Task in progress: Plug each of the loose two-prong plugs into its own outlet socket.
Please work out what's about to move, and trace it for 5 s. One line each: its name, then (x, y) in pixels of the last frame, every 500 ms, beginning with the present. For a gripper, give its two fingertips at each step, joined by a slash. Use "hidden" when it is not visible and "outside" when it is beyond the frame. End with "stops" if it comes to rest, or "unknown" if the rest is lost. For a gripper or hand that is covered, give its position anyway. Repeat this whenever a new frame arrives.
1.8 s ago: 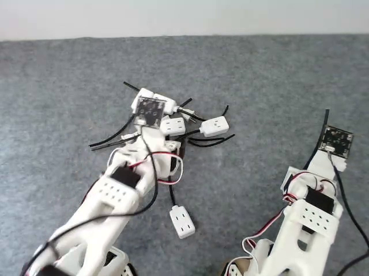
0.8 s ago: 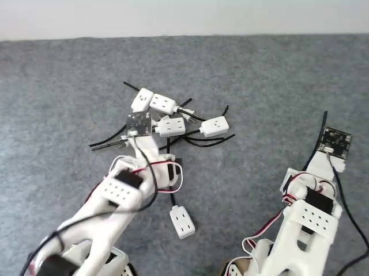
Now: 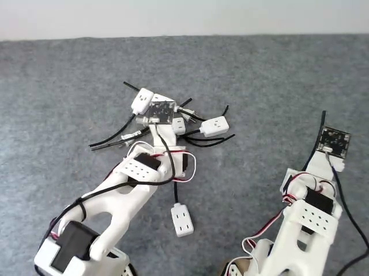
white outlet socket with black cord: (182, 220) (183, 210) (183, 210) (183, 210) (183, 210) (182, 211) stops
white two-prong plug with black cord: (291, 190) (291, 190) (291, 190) (289, 189) (289, 189) (289, 189) (288, 189) (265, 188) (226, 186) (187, 184) (188, 184)
left gripper: (171, 165)/(176, 166) (176, 158)/(182, 158) (174, 154)/(208, 154) (165, 185)/(177, 187) (177, 199)/(196, 205) (184, 205)/(204, 212) (186, 204)/(204, 212) (179, 200)/(194, 206) (166, 194)/(177, 197) (152, 187)/(160, 189) (153, 188)/(161, 190)
right gripper: (287, 189)/(295, 192) (287, 189)/(295, 192) (287, 189)/(295, 192) (285, 188)/(293, 191) (285, 188)/(293, 191) (284, 188)/(293, 191) (284, 188)/(293, 191) (260, 187)/(269, 188) (221, 186)/(229, 183) (182, 185)/(189, 179) (182, 185)/(189, 178)

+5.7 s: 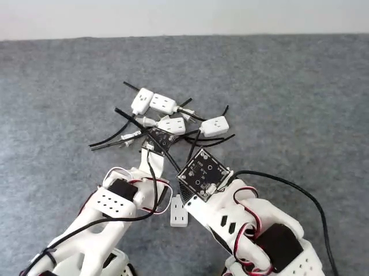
white two-prong plug with black cord: (188, 183) (185, 181) (185, 181) (191, 175) (199, 166) (202, 165) (199, 167) (190, 177) (181, 187) (179, 192) (182, 194)
left gripper: (155, 190)/(163, 192) (159, 193)/(166, 196) (160, 193)/(166, 198) (158, 192)/(165, 196) (150, 184)/(159, 186) (135, 171)/(145, 170) (123, 164)/(134, 161) (121, 165)/(132, 164) (120, 167)/(130, 166) (127, 173)/(136, 174) (139, 182)/(146, 185)
right gripper: (181, 185)/(189, 177) (178, 182)/(186, 175) (176, 179)/(185, 172) (182, 170)/(193, 164) (191, 162)/(201, 158) (193, 160)/(204, 157) (191, 162)/(202, 160) (183, 173)/(194, 170) (175, 185)/(185, 181) (173, 190)/(184, 186) (176, 191)/(186, 186)

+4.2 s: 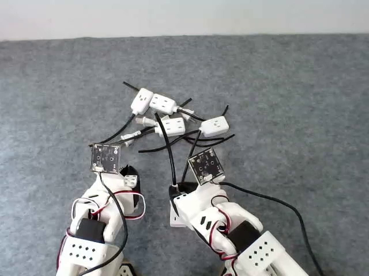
white two-prong plug with black cord: (178, 191) (180, 193) (183, 194) (182, 194) (182, 195) (189, 199) (221, 178) (232, 175) (232, 171) stops
left gripper: (119, 168)/(129, 167) (131, 177)/(140, 178) (143, 186)/(151, 190) (154, 195)/(160, 200) (142, 183)/(150, 186) (116, 150)/(125, 148) (146, 174)/(155, 174) (169, 185)/(180, 187) (172, 198)/(188, 199) (171, 210)/(192, 211) (168, 204)/(187, 207)
right gripper: (172, 189)/(182, 185) (174, 191)/(184, 186) (177, 192)/(187, 187) (177, 193)/(187, 187) (178, 193)/(188, 188) (183, 197)/(193, 191) (216, 172)/(227, 170) (228, 174)/(238, 174) (228, 171)/(238, 170) stops

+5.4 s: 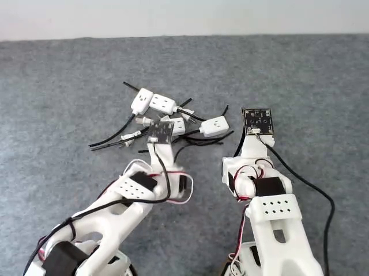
white outlet socket with black cord: (175, 184) (176, 168) (172, 170) (171, 170) (170, 170) (168, 170) (168, 170) (168, 170) (168, 170) (176, 170) (188, 168)
left gripper: (167, 183)/(184, 183) (167, 168)/(186, 168) (163, 158)/(200, 152) (163, 163)/(192, 160) (162, 169)/(180, 170) (158, 167)/(174, 168) (158, 175)/(177, 178) (158, 178)/(186, 185) (159, 177)/(183, 185) (167, 176)/(186, 180) (180, 171)/(198, 172)

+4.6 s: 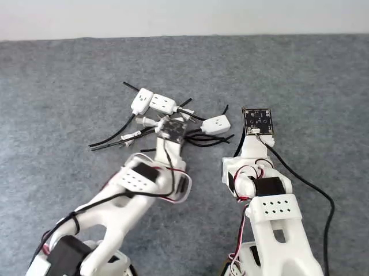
white outlet socket with black cord: (178, 170) (191, 168) (199, 168) stops
white two-prong plug with black cord: (232, 168) (232, 168) (232, 168) (232, 168) (232, 168) (232, 168) (232, 168) (232, 168) (227, 164) (208, 163) (200, 162)
left gripper: (169, 175)/(187, 179) (182, 170)/(201, 171) (191, 179)/(216, 179) (191, 180)/(210, 183) (189, 168)/(206, 171) (190, 172)/(207, 175) (188, 170)/(206, 172) (187, 173)/(205, 176) (170, 170)/(180, 170) (157, 172)/(166, 173) (152, 173)/(161, 174)
right gripper: (228, 168)/(238, 168) (228, 168)/(238, 168) (228, 168)/(238, 168) (228, 168)/(238, 168) (228, 168)/(238, 168) (228, 168)/(238, 168) (228, 168)/(238, 168) (228, 168)/(238, 168) (222, 164)/(232, 163) (203, 161)/(212, 158) (195, 158)/(204, 155)

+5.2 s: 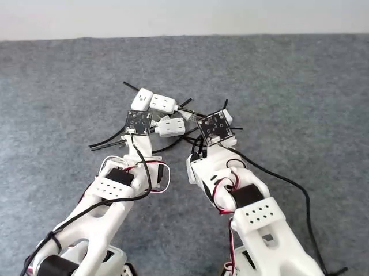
white two-prong plug with black cord: (199, 162) (199, 160) (199, 161) (199, 162) (198, 164) (197, 165) (197, 165) (195, 166) (194, 166) (192, 163) (208, 164)
left gripper: (152, 173)/(161, 174) (152, 173)/(161, 174) (152, 173)/(161, 174) (152, 173)/(161, 174) (152, 173)/(161, 174) (152, 173)/(161, 174) (152, 173)/(161, 174) (148, 171)/(157, 171) (129, 160)/(138, 158) (119, 155)/(127, 152) (119, 155)/(127, 152)
right gripper: (195, 158)/(204, 154) (194, 156)/(204, 152) (194, 157)/(204, 153) (193, 159)/(203, 156) (193, 162)/(202, 158) (193, 165)/(201, 161) (192, 168)/(201, 164) (188, 177)/(199, 173) (186, 179)/(198, 175) (182, 174)/(194, 170) (248, 165)/(259, 166)

